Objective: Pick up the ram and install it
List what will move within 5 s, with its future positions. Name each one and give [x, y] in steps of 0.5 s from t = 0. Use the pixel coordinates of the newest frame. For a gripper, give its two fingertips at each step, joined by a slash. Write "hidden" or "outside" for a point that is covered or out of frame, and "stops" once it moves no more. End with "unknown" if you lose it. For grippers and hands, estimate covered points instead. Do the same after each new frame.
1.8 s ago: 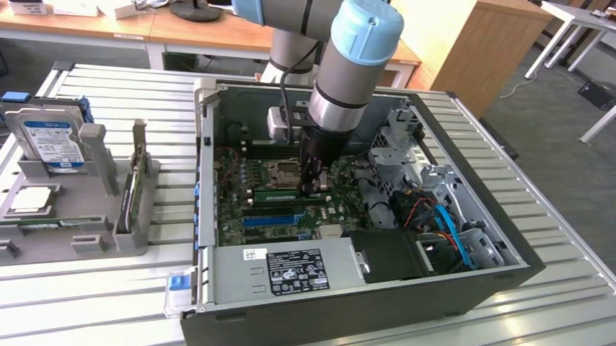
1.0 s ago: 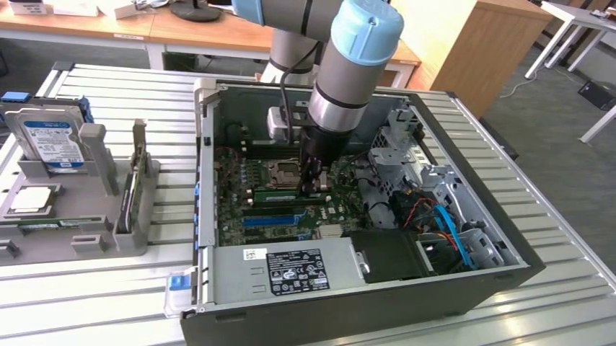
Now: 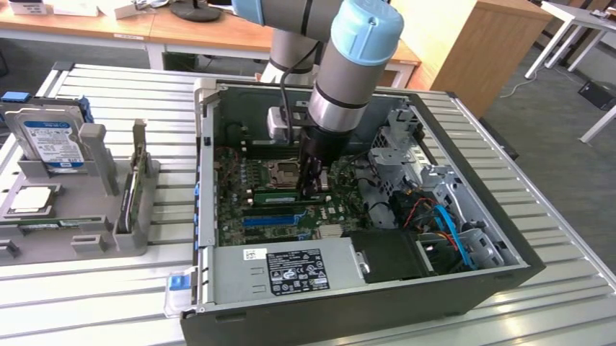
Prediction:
black robot gripper: [304, 200]/[303, 189] [305, 196]/[304, 185] [306, 192]/[305, 180] [307, 188]/[306, 176] [307, 185]/[306, 173] [308, 184]/[307, 171] [308, 182]/[307, 173] stops

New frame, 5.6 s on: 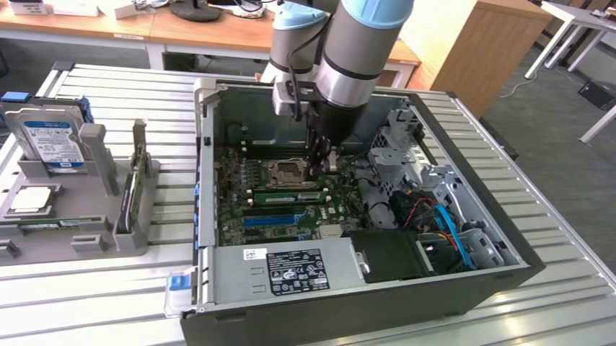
black robot gripper: [312, 180]/[312, 176] [315, 179]/[315, 176] [318, 179]/[318, 175] [321, 179]/[321, 175] [325, 179]/[325, 175] [328, 179]/[328, 175] [330, 179]/[330, 175] [330, 179]/[330, 175] [330, 180]/[330, 176] stops

